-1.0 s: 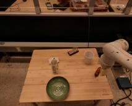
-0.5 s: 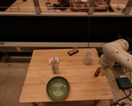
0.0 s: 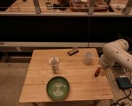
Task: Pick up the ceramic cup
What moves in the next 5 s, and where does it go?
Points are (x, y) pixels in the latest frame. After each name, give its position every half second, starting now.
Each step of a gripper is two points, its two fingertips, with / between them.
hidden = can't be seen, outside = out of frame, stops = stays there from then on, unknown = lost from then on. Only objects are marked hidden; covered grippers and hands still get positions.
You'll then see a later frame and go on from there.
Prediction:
robot's right gripper: (101, 75)/(98, 62) (101, 75)/(98, 62) (101, 75)/(98, 62) (101, 75)/(98, 62) (101, 75)/(98, 62) (100, 73)/(97, 61) (91, 63)/(90, 52) (91, 63)/(90, 52) (91, 64)/(89, 52) (91, 63)/(89, 52) (90, 61)/(89, 50)

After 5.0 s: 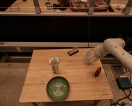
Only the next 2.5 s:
translucent white cup: (89, 57) (88, 57) (88, 58) (89, 58) (87, 58) (85, 57)
robot's right gripper: (90, 61)/(89, 50) (90, 61)/(88, 51) (91, 61)/(90, 51) (91, 64)/(88, 57) (87, 63)/(87, 62) (85, 58)/(84, 58)

